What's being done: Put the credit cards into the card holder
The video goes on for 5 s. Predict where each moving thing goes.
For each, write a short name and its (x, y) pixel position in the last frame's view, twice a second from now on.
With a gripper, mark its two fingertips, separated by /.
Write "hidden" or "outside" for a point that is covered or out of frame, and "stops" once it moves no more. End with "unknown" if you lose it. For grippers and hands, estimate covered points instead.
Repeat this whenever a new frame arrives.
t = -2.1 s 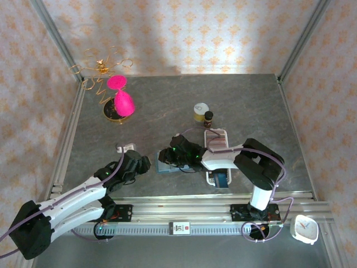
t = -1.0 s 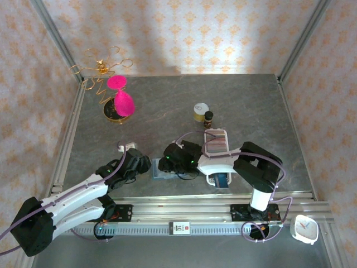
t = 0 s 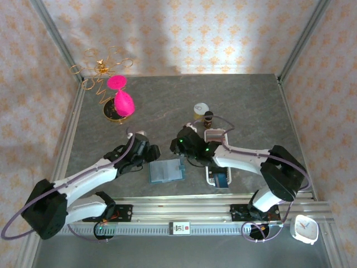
black credit card: hidden (190, 148) (190, 148) (191, 148) (191, 148) (191, 148) (191, 148) (191, 148) (191, 147) (185, 137) (180, 138)
robot's left gripper: (148, 153)/(157, 151) (166, 148)/(174, 146) (172, 148)/(179, 146) (173, 147)/(180, 145) (173, 148)/(180, 147) (175, 148)/(181, 147) (176, 148)/(182, 146) (180, 148)/(186, 147) (185, 148)/(186, 147) (181, 138)/(181, 138) (173, 136)/(173, 136)
robot's right gripper: (173, 145)/(177, 146) (196, 145)/(196, 145) (198, 143)/(198, 143) (202, 144)/(202, 144) (201, 142)/(201, 142) (198, 143)/(198, 143) (199, 144)/(199, 144) (199, 144)/(199, 144) (200, 144)/(200, 144) (197, 127)/(201, 128) (195, 138)/(203, 126)

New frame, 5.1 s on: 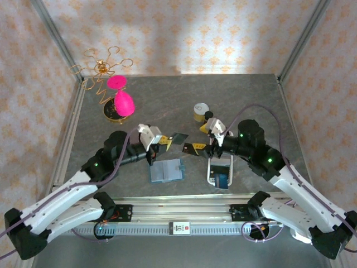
black credit card: (178, 138) (178, 144) (175, 148) (180, 159) (175, 166) (168, 163) (168, 164) (167, 165) (166, 168) (165, 170) (162, 170)
robot's left gripper: (171, 140)/(171, 140) (170, 146)/(170, 146) (169, 148)/(169, 148) (150, 146)/(162, 150) (143, 173)/(154, 170) (146, 174)/(155, 172) (147, 175)/(153, 173) stops
robot's right gripper: (194, 144)/(200, 130) (183, 148)/(185, 135) (179, 146)/(179, 146) (187, 155)/(187, 155) (174, 162)/(174, 162) (172, 161)/(172, 161) (172, 162)/(172, 162) (172, 163)/(172, 163) (170, 167)/(170, 167) (169, 168)/(169, 168) (166, 168)/(166, 168)

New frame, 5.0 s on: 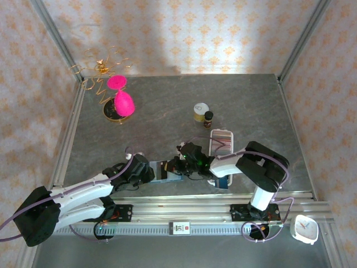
black credit card: (162, 170) (160, 170) (159, 170) (156, 170) stops
robot's left gripper: (147, 175)/(152, 173) (147, 175)/(153, 173) (147, 175)/(153, 173) (147, 175)/(153, 173) (144, 173)/(151, 170) (146, 171)/(151, 169) (147, 170)/(151, 168) (147, 169)/(152, 168) (147, 169)/(152, 168) (144, 166)/(149, 165) (136, 161)/(142, 159)
robot's right gripper: (166, 168)/(166, 168) (162, 167)/(164, 167) (166, 168)/(166, 168) (161, 167)/(161, 167) (161, 167)/(161, 168) (166, 162)/(170, 163) (170, 164)/(176, 165) (173, 166)/(179, 167) (171, 166)/(175, 167) (160, 165)/(165, 166) (152, 164)/(157, 165)

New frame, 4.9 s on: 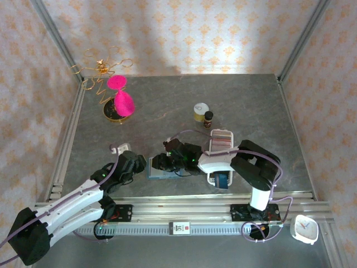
robot's left gripper: (136, 161)/(142, 158) (135, 162)/(142, 160) (135, 162)/(141, 160) (133, 162)/(139, 159) (138, 164)/(143, 162) (147, 163)/(152, 160) (152, 165)/(155, 163) (155, 164)/(155, 164) (158, 164)/(159, 163) (170, 167)/(173, 165) (167, 169)/(172, 167)
robot's right gripper: (152, 164)/(157, 165) (154, 164)/(160, 164) (151, 165)/(159, 165) (155, 165)/(161, 165) (159, 164)/(159, 164) (161, 165)/(161, 165) (161, 165)/(161, 165) (161, 165)/(162, 165) (173, 159)/(177, 160) (185, 157)/(192, 158) (191, 149)/(197, 150)

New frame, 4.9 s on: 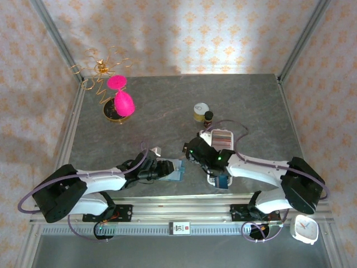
blue card holder: (167, 170) (162, 168) (157, 167) stops
robot's left gripper: (168, 169)/(174, 167) (159, 165)/(164, 163) (152, 162)/(157, 159) (163, 153)/(169, 150) (168, 152)/(174, 149) (175, 148)/(181, 145) (182, 146)/(187, 144) stops
robot's right gripper: (190, 150)/(196, 151) (191, 143)/(195, 144) (194, 144)/(197, 144) (200, 144)/(200, 144) (202, 144)/(202, 144) stops

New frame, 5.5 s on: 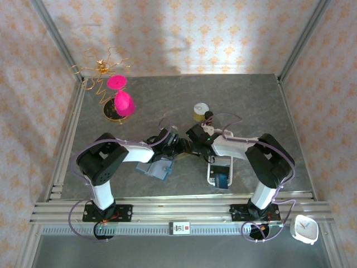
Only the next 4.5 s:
black credit card: (192, 149) (192, 149) (192, 149) (190, 143) (189, 138) (187, 132) (179, 137) (176, 142) stops
robot's left gripper: (184, 147)/(188, 145) (184, 148)/(188, 146) (183, 148)/(187, 145) (186, 146)/(189, 144) (189, 145)/(189, 144) (181, 128)/(181, 128) (167, 133)/(167, 133) (170, 139)/(170, 140) stops
robot's right gripper: (202, 147)/(202, 147) (203, 148)/(204, 148) (203, 148)/(204, 148) (203, 148)/(203, 148) (203, 148)/(203, 148) (196, 125)/(205, 126) (186, 138)/(193, 131) (182, 144)/(185, 139) (182, 141)/(186, 135) (182, 141)/(182, 141)

